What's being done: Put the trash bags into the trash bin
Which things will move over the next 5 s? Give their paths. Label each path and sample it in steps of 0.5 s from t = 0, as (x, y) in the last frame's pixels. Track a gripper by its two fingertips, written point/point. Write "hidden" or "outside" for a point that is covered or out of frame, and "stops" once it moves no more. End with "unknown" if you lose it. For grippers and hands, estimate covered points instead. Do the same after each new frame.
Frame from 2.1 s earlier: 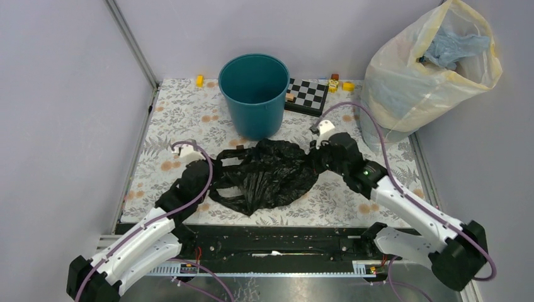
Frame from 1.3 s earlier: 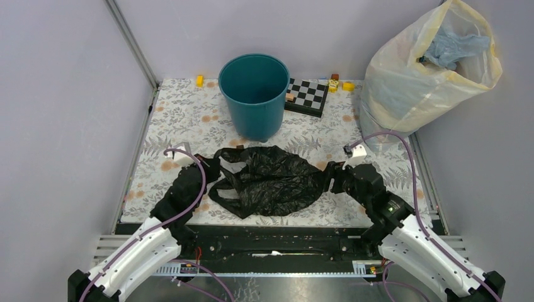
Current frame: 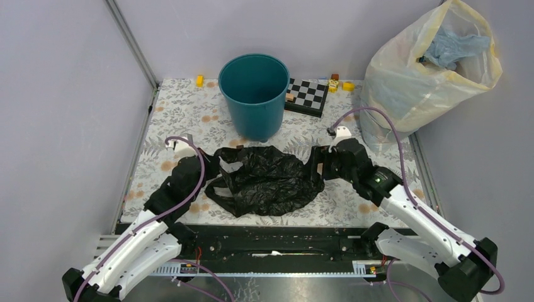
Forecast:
black trash bag: (265, 180) (269, 174) (271, 142) (246, 92) (232, 77) (236, 76) (242, 77) (248, 77) stops
robot's left gripper: (218, 157)/(218, 157) (214, 162)/(214, 162) (204, 135)/(204, 135) (168, 71)/(168, 71) (175, 47)/(175, 47) (210, 41)/(210, 41) (226, 34)/(226, 34) (243, 42)/(243, 42) (246, 44)/(246, 44) (250, 45)/(250, 45) (241, 52)/(258, 46)
robot's right gripper: (304, 168)/(323, 165) (316, 166)/(316, 166) (323, 124)/(323, 124) (305, 57)/(305, 57) (274, 44)/(274, 44) (274, 56)/(288, 58) (270, 66)/(285, 66) (261, 68)/(274, 54) (245, 69)/(257, 51) (241, 70)/(251, 54) (251, 59)/(251, 59)

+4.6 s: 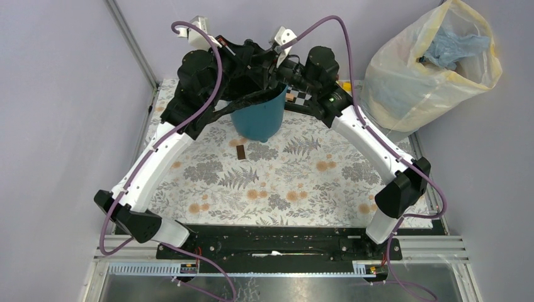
robot's left gripper: (251, 46)/(251, 46) (236, 54)/(256, 47) (183, 74)/(202, 64) (164, 102)/(174, 83) (183, 96)/(184, 78) (194, 84)/(195, 71) (201, 77)/(201, 72) (196, 73)/(196, 73) (200, 104)/(200, 104) (207, 119)/(207, 119) (206, 100)/(207, 99)
robot's right gripper: (243, 69)/(250, 58) (253, 59)/(253, 59) (257, 63)/(257, 63) (256, 70)/(256, 70) (254, 73)/(254, 73) (254, 74)/(254, 74) (255, 74)/(255, 74) (278, 66)/(278, 66) (303, 85)/(303, 85) (303, 92)/(304, 92) (296, 76)/(312, 74)

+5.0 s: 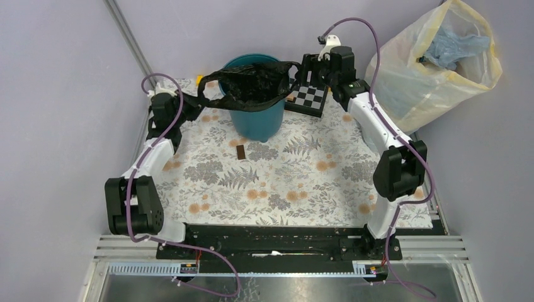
black trash bag: (251, 86) (252, 83) (253, 83) (254, 83) (258, 84) (267, 100) (269, 108) (270, 110) (269, 114) stops
teal trash bin: (255, 96) (255, 96) (255, 96) (255, 96) (259, 97) (267, 113) (270, 120) (270, 121) (270, 126) stops
robot's left gripper: (206, 100)/(207, 99) (207, 94)/(210, 88) (213, 88)/(216, 82) (224, 95)/(226, 91) (232, 90)/(235, 87) (248, 106)/(250, 103) (246, 113)/(248, 110) (243, 121)/(246, 118) (240, 121)/(244, 117) (235, 128)/(241, 121) (227, 132)/(233, 125)
robot's right gripper: (295, 76)/(312, 74) (290, 68)/(304, 67) (295, 69)/(299, 69) (287, 80)/(289, 80) (285, 90)/(286, 90) (294, 104)/(295, 104) (295, 114)/(295, 114) (295, 119)/(297, 120) (297, 120)/(309, 124) (300, 127)/(313, 132) (304, 125)/(315, 128)

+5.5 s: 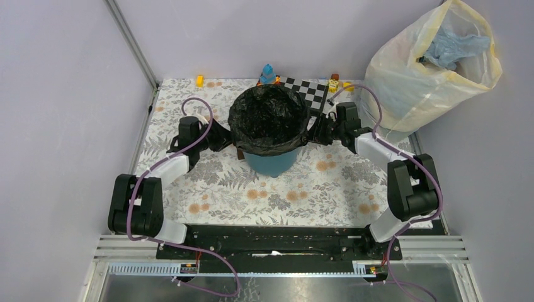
robot's right gripper: (303, 138)/(306, 139) (300, 141)/(310, 145) (328, 110)/(336, 111) (285, 109)/(285, 109) (274, 139)/(274, 139) (275, 157)/(275, 157) (274, 168)/(274, 168) (277, 167)/(277, 167) (279, 162)/(280, 162) (273, 147)/(275, 146) (279, 103)/(283, 101)

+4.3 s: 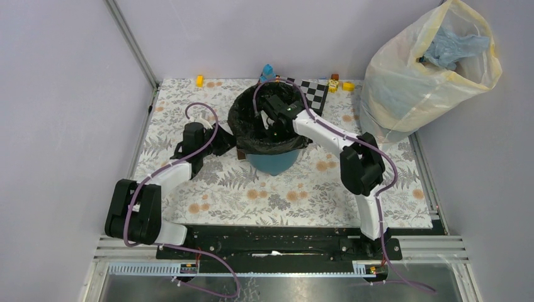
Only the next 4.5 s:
robot's left gripper: (237, 142)/(241, 139) (232, 141)/(237, 138) (226, 146)/(232, 142) (225, 157)/(237, 152) (220, 163)/(236, 158) (205, 159)/(222, 153) (184, 145)/(203, 138) (177, 142)/(197, 135) (182, 147)/(203, 143) (186, 144)/(207, 143)
robot's right gripper: (276, 156)/(278, 155) (271, 120)/(275, 118) (305, 94)/(321, 89) (318, 143)/(344, 136) (318, 158)/(342, 154) (331, 143)/(354, 143) (340, 142)/(363, 142) (345, 142)/(368, 142) (352, 146)/(374, 149) (349, 145)/(371, 147)

